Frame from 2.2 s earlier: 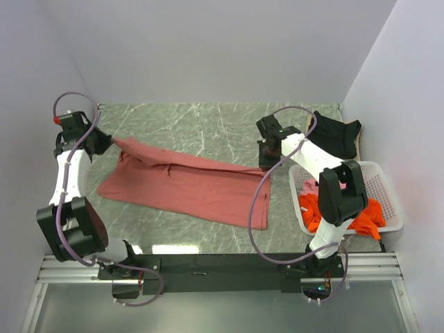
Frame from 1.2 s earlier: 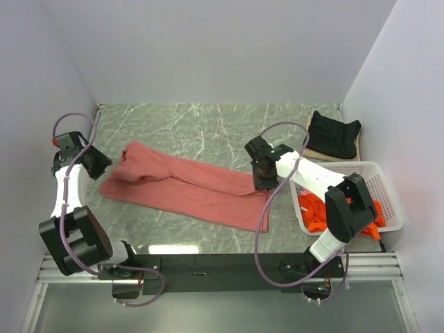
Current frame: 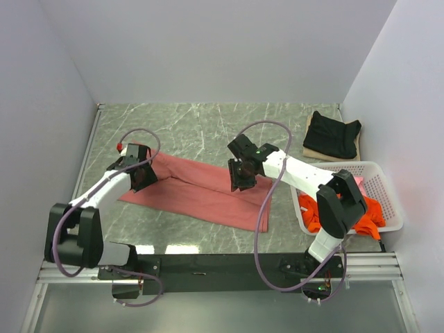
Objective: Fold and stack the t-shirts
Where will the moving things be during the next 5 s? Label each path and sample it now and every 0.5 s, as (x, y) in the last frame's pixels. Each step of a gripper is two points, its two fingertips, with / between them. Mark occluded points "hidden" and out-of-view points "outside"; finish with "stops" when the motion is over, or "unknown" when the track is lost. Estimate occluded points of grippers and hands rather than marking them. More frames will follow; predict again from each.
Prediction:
robot's left gripper: (142, 187)/(153, 181) (145, 181)/(154, 178) (148, 179)/(151, 178) (150, 179)/(150, 179) (155, 187)/(155, 187) (143, 189)/(156, 180) (132, 189)/(144, 180) (125, 171)/(138, 161) (117, 182)/(131, 171) (113, 180)/(126, 170) (116, 177)/(120, 174)
robot's right gripper: (232, 190)/(239, 189) (234, 192)/(241, 191) (234, 191)/(241, 191) (235, 193)/(242, 192) (235, 194)/(242, 194) (236, 196)/(242, 195) (228, 191)/(235, 191) (185, 189)/(192, 188) (164, 193)/(171, 191) (153, 194)/(161, 193) (153, 190)/(156, 189)

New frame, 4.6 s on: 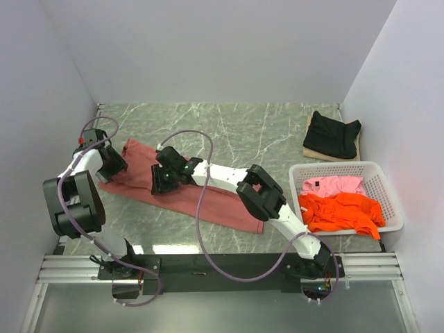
salmon-red t-shirt: (184, 187) (184, 187) (184, 187) (184, 188) (184, 189) (184, 189) (184, 189) (185, 189) (189, 183) (190, 180) (190, 178)
robot's left gripper: (113, 180)/(125, 170) (117, 176)/(118, 175) (115, 180)/(120, 176) (114, 188)/(121, 182) (121, 187)/(121, 187) (121, 180)/(121, 180) (109, 183)/(116, 176) (139, 173)/(148, 166) (147, 153)/(156, 146) (148, 147)/(160, 139) (150, 155)/(161, 147)
robot's right gripper: (152, 193)/(160, 192) (155, 190)/(155, 190) (155, 194)/(155, 194) (157, 196)/(157, 196) (157, 197)/(157, 197) (159, 197)/(159, 197) (163, 194)/(169, 193) (181, 185)/(188, 184) (226, 187)/(234, 186) (239, 184)/(247, 184) (235, 200)/(243, 199)

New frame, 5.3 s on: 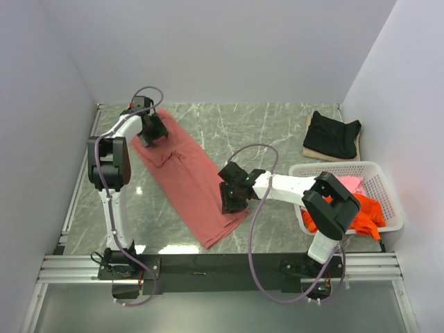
robot's left gripper: (155, 146)/(167, 139) (170, 132)/(182, 126) (167, 115)/(181, 108) (163, 176)/(180, 168) (158, 206)/(174, 196) (158, 213)/(174, 203) (156, 215)/(173, 205) (160, 222)/(177, 214) (165, 234)/(180, 227) (172, 236)/(183, 231) (181, 235)/(183, 235)
robot's right gripper: (223, 212)/(231, 212) (216, 222)/(223, 221) (208, 209)/(218, 208) (237, 214)/(248, 213) (232, 211)/(242, 211) (229, 221)/(239, 220) (228, 221)/(237, 220) (233, 219)/(233, 219) stops

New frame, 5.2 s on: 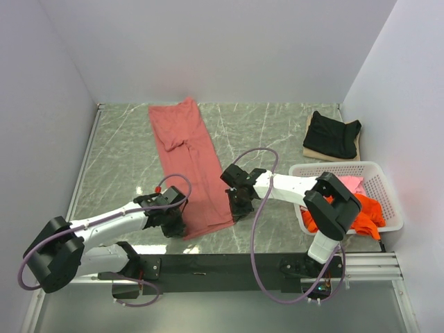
salmon-red t-shirt: (191, 170) (197, 180) (204, 197) (201, 185) (199, 177) (199, 174) (199, 173) (199, 173) (199, 175) (200, 178) (201, 184)
robot's left gripper: (184, 235)/(184, 235) (185, 245)/(185, 245) (190, 263)/(190, 263) (193, 233)/(193, 233) (181, 201)/(181, 201) (174, 187)/(174, 187) (173, 184)/(173, 184) (163, 167)/(183, 158) (203, 193)/(223, 191) (209, 210)/(228, 211) (212, 225)/(231, 228)
robot's right gripper: (235, 220)/(235, 220) (243, 227)/(243, 227) (250, 247)/(250, 247) (241, 225)/(241, 225) (225, 184)/(225, 184) (225, 176)/(225, 176) (223, 168)/(223, 168) (220, 167)/(231, 166) (221, 175)/(233, 174) (215, 186)/(227, 184) (202, 199)/(213, 196)

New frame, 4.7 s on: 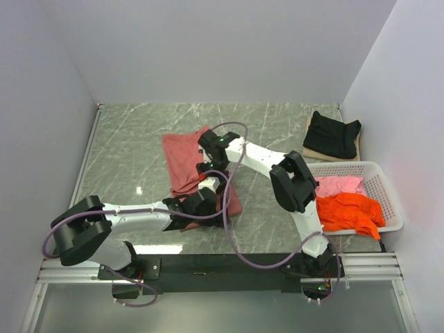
salmon-red t-shirt: (200, 180) (201, 188) (202, 191) (203, 192) (203, 192) (203, 192) (203, 192) (203, 192) (203, 192) (204, 194) (211, 205)
robot's left gripper: (210, 218)/(229, 221) (214, 229)/(233, 233) (210, 234)/(230, 239) (202, 203)/(225, 202) (173, 231)/(195, 224) (169, 235)/(191, 226) (166, 245)/(186, 235) (168, 248)/(182, 241) (173, 245)/(178, 243) (177, 244)/(177, 244) (185, 245)/(185, 245)
robot's right gripper: (206, 196)/(217, 194) (202, 192)/(213, 190) (199, 161)/(210, 162) (220, 177)/(231, 177) (231, 215)/(243, 215) (234, 225)/(244, 225) (234, 230)/(238, 230) (233, 231)/(236, 231) (233, 231)/(236, 231) (235, 232)/(235, 232) (248, 243)/(248, 243)

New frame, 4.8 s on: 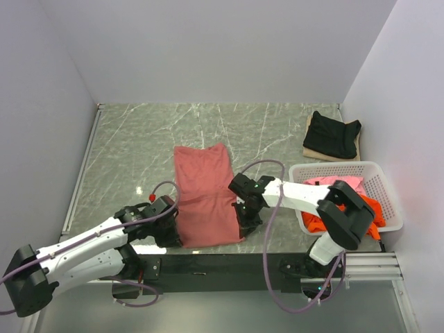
salmon-red t-shirt: (207, 198) (218, 216) (225, 244) (221, 234) (219, 230) (219, 225) (217, 222) (216, 219) (215, 214) (214, 210) (214, 207)
robot's left gripper: (181, 244)/(181, 244) (189, 254)/(189, 254) (197, 268)/(197, 268) (201, 245)/(201, 245) (193, 230)/(193, 230) (186, 221)/(186, 221) (183, 215)/(183, 215) (179, 212)/(179, 212) (180, 204)/(180, 204) (171, 170)/(188, 158) (184, 192)/(201, 183)
robot's right gripper: (241, 237)/(241, 237) (254, 256)/(254, 256) (263, 276)/(263, 276) (253, 238)/(253, 238) (242, 216)/(242, 216) (236, 203)/(236, 203) (228, 194)/(228, 194) (226, 192)/(226, 192) (227, 187)/(227, 187) (226, 171)/(239, 172) (224, 184)/(234, 184)

